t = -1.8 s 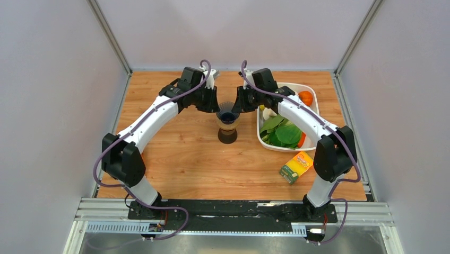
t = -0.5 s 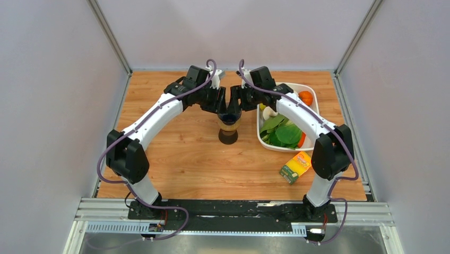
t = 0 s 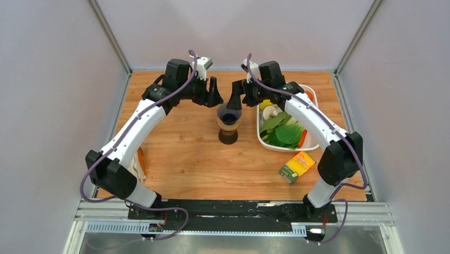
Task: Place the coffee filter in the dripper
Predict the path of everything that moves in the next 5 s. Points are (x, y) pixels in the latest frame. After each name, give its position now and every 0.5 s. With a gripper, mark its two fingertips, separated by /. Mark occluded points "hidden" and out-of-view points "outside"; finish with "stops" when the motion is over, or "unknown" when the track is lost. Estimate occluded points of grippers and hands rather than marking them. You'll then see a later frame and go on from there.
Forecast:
robot's left gripper: (211, 96)/(222, 100) (170, 90)/(182, 93) (134, 123)/(139, 124) (131, 144)/(131, 144) (128, 157)/(128, 157) (128, 160)/(132, 161) (132, 157)/(138, 158) (134, 155)/(138, 155) (132, 155)/(136, 156) stops
robot's right gripper: (228, 106)/(243, 102) (235, 94)/(249, 86) (233, 91)/(244, 81) (229, 94)/(240, 82) (225, 99)/(237, 87) stops

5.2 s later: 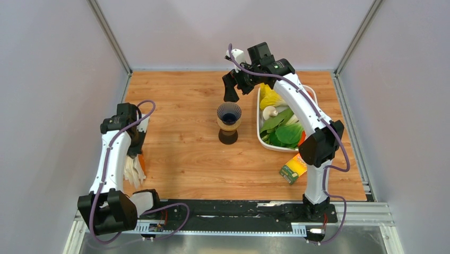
white paper coffee filter: (138, 161) (136, 156) (142, 144) (153, 134) (172, 127) (181, 119) (186, 93) (190, 66) (193, 59) (195, 67) (195, 65)
robot's left gripper: (134, 157)/(134, 157) (133, 146)/(133, 146) (132, 135)/(132, 135) (144, 120)/(144, 120) (164, 117)/(164, 117) (171, 110)/(171, 110) (164, 93)/(174, 101) (163, 63)/(174, 59) (179, 60)/(187, 54) (183, 61)/(189, 55) (190, 66)/(190, 66)
robot's right gripper: (225, 100)/(237, 89) (225, 100)/(237, 89) (224, 100)/(237, 89) (218, 100)/(227, 86) (203, 116)/(204, 97) (195, 124)/(192, 106) (192, 109)/(192, 109) (208, 68)/(208, 68) (206, 69)/(206, 69) (201, 73)/(201, 73) (194, 89)/(208, 72)

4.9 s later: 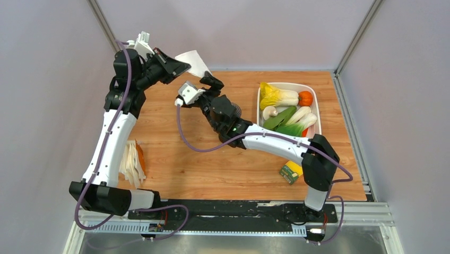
white paper coffee filter: (193, 63) (205, 81) (216, 99) (220, 106) (222, 108) (222, 111) (221, 114) (219, 116) (219, 115) (215, 117) (216, 118)
robot's left gripper: (190, 65)/(190, 65) (198, 88)/(198, 88) (212, 101)/(212, 101) (208, 97)/(209, 105) (198, 102)/(199, 109) (206, 104)/(206, 110) (208, 109)/(208, 114) (208, 112)/(208, 112) (209, 114)/(209, 114) (210, 117)/(210, 117) (212, 114)/(212, 114)
robot's right gripper: (194, 86)/(207, 72) (225, 80)/(235, 55) (221, 107)/(222, 88) (219, 106)/(219, 106) (223, 109)/(223, 109) (222, 115)/(222, 115) (220, 117)/(220, 117) (219, 118)/(219, 118) (218, 119)/(218, 119) (216, 120)/(216, 120) (213, 124)/(213, 124)

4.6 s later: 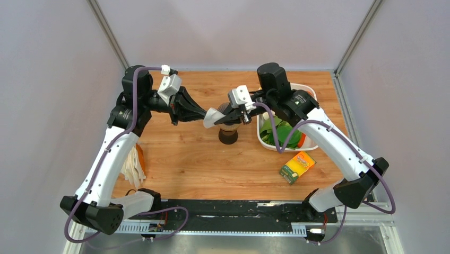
white paper coffee filter: (214, 118) (217, 118) (219, 117) (219, 117) (216, 113) (215, 107) (217, 98) (218, 104) (218, 108) (219, 104) (218, 96)
robot's left gripper: (211, 117)/(211, 117) (213, 112)/(213, 112) (212, 110)/(211, 117) (213, 105)/(213, 115) (213, 106)/(214, 115) (215, 106)/(216, 110) (214, 103)/(214, 103) (215, 112)/(215, 112) (215, 102)/(216, 110) (214, 97)/(219, 104) (211, 91)/(215, 94)
robot's right gripper: (214, 123)/(214, 123) (213, 123)/(213, 123) (218, 117)/(218, 117) (218, 118)/(218, 118) (217, 115)/(217, 115) (214, 110)/(214, 110) (223, 108)/(221, 91) (223, 104)/(222, 97) (222, 104)/(222, 104) (222, 100)/(222, 100) (224, 94)/(224, 94)

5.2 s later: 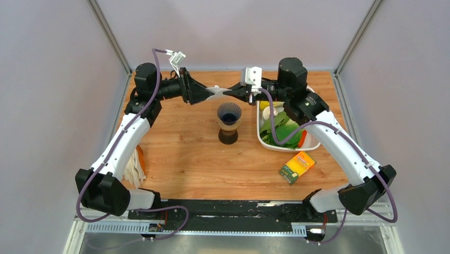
white paper coffee filter: (217, 92) (215, 100) (217, 100) (214, 95) (211, 91) (208, 93) stops
robot's left gripper: (212, 91)/(215, 94) (217, 94)/(220, 100) (217, 92)/(220, 98) (214, 95)/(218, 97) (211, 93)/(213, 92) (213, 93)/(213, 93) (212, 93)/(212, 93) (212, 94)/(212, 94) (212, 100)/(212, 100) (212, 98)/(213, 98) (214, 97)/(215, 96)
robot's right gripper: (223, 92)/(223, 92) (220, 97)/(220, 97) (220, 96)/(220, 96) (219, 91)/(219, 91) (217, 90)/(217, 90) (216, 96)/(218, 82) (228, 102)/(229, 90) (225, 100)/(226, 96) (225, 98)/(225, 98) (224, 99)/(224, 99) (222, 97)/(222, 97)

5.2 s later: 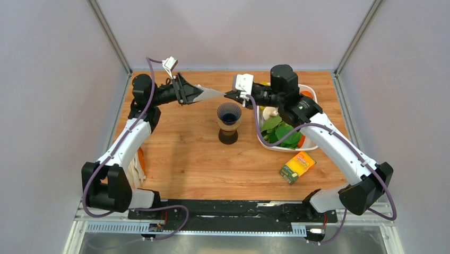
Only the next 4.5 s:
white paper coffee filter: (207, 93) (207, 97) (206, 93) (207, 91) (210, 94) (212, 94) (212, 91) (211, 90) (211, 96) (212, 102)

